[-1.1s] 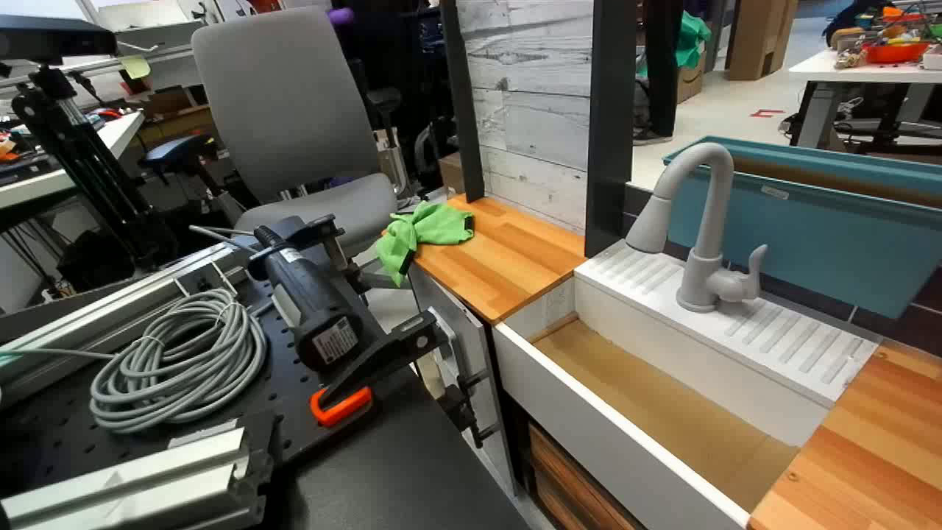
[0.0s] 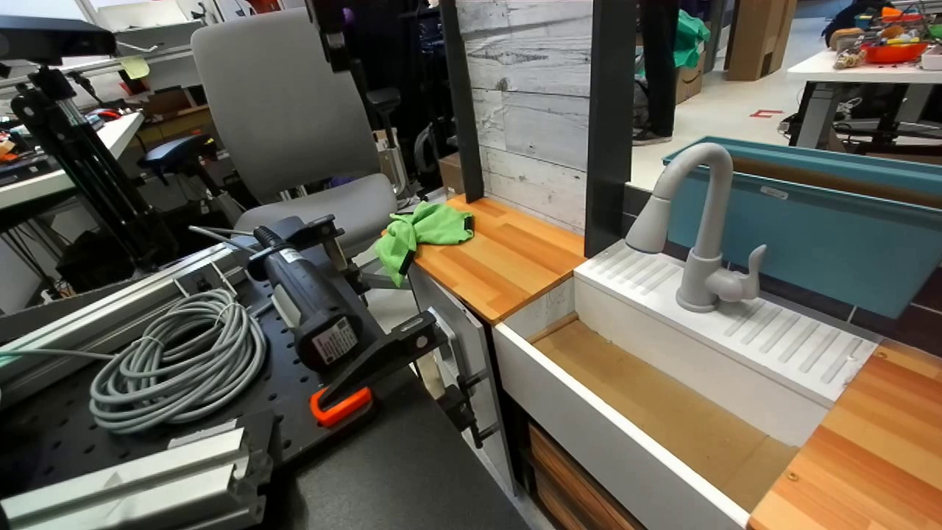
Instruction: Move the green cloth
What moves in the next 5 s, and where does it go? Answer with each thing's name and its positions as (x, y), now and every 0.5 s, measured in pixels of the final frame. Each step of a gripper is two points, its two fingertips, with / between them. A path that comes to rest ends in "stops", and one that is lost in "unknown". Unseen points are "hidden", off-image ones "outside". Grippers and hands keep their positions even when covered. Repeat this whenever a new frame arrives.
green cloth: (421, 233) (421, 233) (421, 233) (421, 233) (421, 233) (421, 233) (421, 234) (423, 236) (437, 237) (462, 253) (485, 268)
gripper: (345, 69)/(337, 61) (389, 169)/(380, 156) (414, 199)/(403, 186) (418, 199)/(407, 186) (418, 205)/(409, 191) (429, 213)/(418, 199) (438, 225)/(427, 210) (443, 229)/(431, 215) (460, 234)/(448, 218) (489, 262)/(481, 242) (508, 287)/(505, 262)

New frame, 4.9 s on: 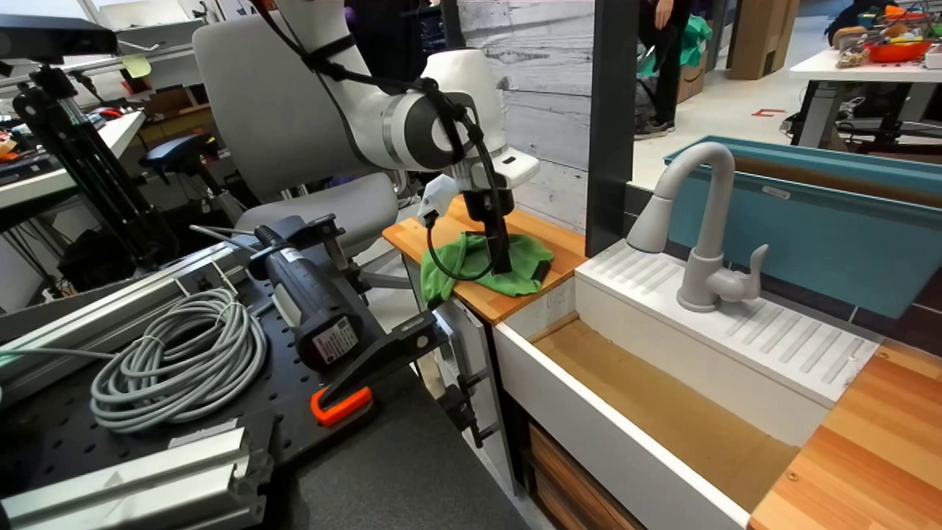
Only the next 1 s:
green cloth: (484, 266) (490, 277) (497, 287)
gripper: (507, 283)/(502, 258) (514, 297)/(515, 268) (498, 259)/(498, 230)

